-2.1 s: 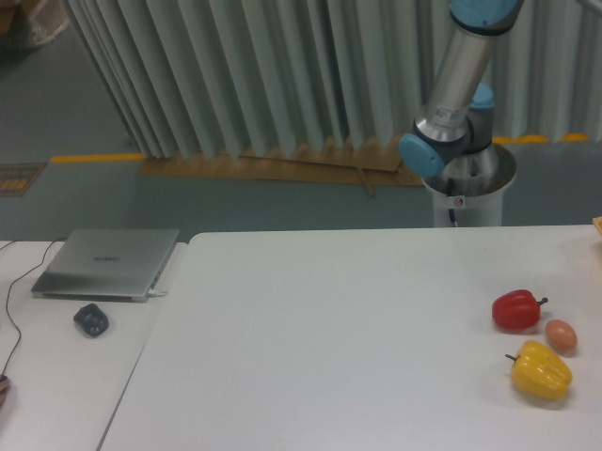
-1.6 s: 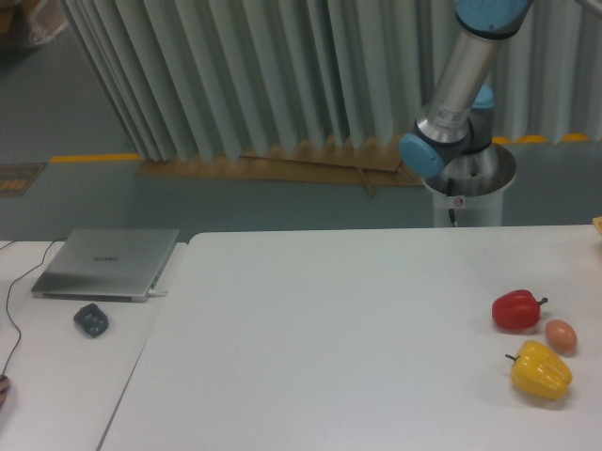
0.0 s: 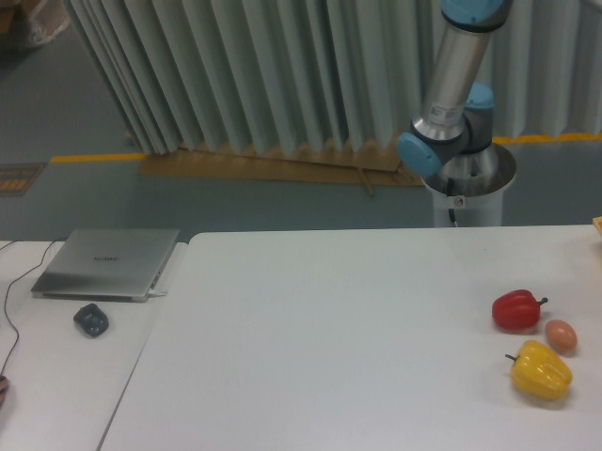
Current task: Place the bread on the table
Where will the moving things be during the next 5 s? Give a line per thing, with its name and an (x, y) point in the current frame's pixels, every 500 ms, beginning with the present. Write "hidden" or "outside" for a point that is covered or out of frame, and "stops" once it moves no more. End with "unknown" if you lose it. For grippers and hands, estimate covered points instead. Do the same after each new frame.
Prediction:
golden bread loaf: hidden hidden hidden hidden (596, 299) (596, 299) (594, 287) (592, 322) stops

